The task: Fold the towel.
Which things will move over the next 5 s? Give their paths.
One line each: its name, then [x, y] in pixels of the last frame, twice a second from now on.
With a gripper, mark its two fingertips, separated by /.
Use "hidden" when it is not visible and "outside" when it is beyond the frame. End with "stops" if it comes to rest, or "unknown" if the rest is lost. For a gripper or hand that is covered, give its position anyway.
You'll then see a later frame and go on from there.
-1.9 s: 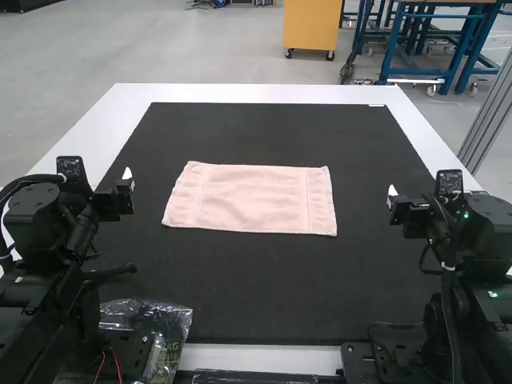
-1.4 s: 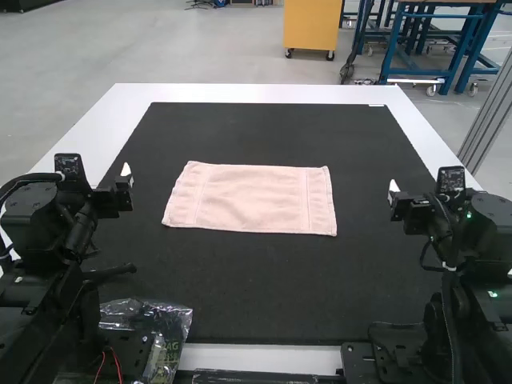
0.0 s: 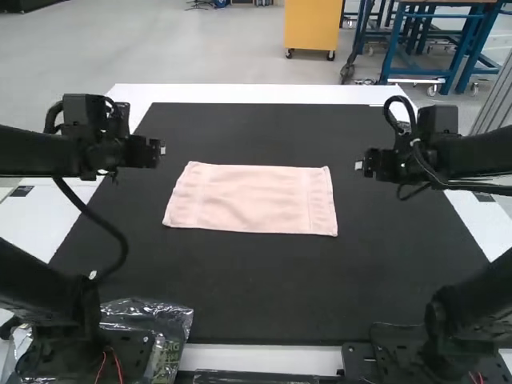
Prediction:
robot's left gripper: [126, 147]/[162, 147] [147, 171]/[177, 170] [155, 171]/[183, 170] [164, 165]/[190, 165] [168, 173]/[193, 174] [174, 173]/[183, 173] [182, 173]/[182, 173] stops
robot's right gripper: [360, 167]/[392, 167] [334, 179]/[362, 178] [320, 173]/[347, 173] [317, 177]/[342, 177] [316, 179]/[340, 178] [337, 180]/[337, 180] [334, 180]/[338, 180] [312, 179]/[336, 178] [300, 172]/[324, 170] [306, 171]/[331, 170] [307, 175]/[331, 174]

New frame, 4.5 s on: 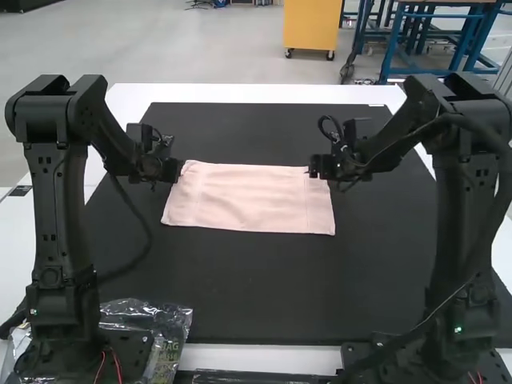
pink towel: [250, 198] [250, 198] [250, 198] [252, 196] [252, 200] [250, 205] [249, 208] [249, 211] stops
robot's left gripper: [183, 173]/[183, 173] [183, 172]/[183, 172] [183, 172]/[183, 172] [187, 169]/[187, 169] [178, 164]/[178, 164] [169, 177]/[169, 177] [163, 197]/[163, 197] [145, 208]/[172, 211] [125, 195]/[155, 195] [126, 190]/[155, 187] [125, 184]/[155, 181]
robot's right gripper: [306, 171]/[331, 170] [307, 175]/[331, 174] [325, 177]/[325, 177] [331, 169]/[331, 169] [332, 166]/[332, 166] [334, 182]/[334, 182] [337, 201]/[337, 201] [327, 212]/[353, 213] [325, 206]/[350, 206] [320, 216]/[346, 216] [331, 218]/[334, 218]

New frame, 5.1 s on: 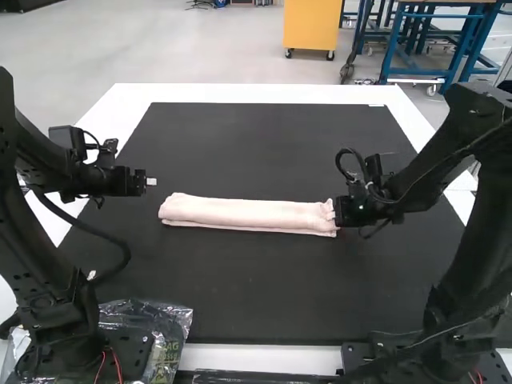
pink towel: [250, 215] [274, 214] [269, 206] [251, 207] [240, 208] [234, 209] stops
robot's left gripper: [125, 184]/[155, 181] [125, 184]/[154, 180] [125, 181]/[154, 177] [125, 185]/[155, 182] [127, 193]/[156, 191] [126, 190]/[156, 189] [120, 187]/[150, 184] [120, 187]/[150, 183] [120, 187]/[150, 183] [119, 175]/[148, 171] [132, 119]/[162, 113]
robot's right gripper: [330, 218]/[330, 218] [359, 208]/[360, 208] [331, 181]/[331, 181] [263, 187]/[263, 187] [231, 189]/[231, 189] [209, 190]/[213, 189] [188, 161]/[188, 161] [210, 176]/[210, 176] [212, 193]/[212, 193] [216, 210]/[216, 210] [234, 103]/[237, 104]

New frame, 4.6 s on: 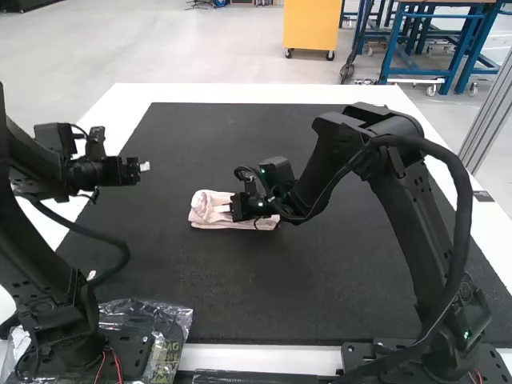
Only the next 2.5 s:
robot's left gripper: [118, 168]/[148, 163] [140, 102]/[170, 95] [131, 17]/[165, 4] outside outside [40, 76]/[99, 77]
robot's right gripper: [216, 209]/[216, 209] [252, 56]/[263, 59] outside outside outside [470, 97]/outside

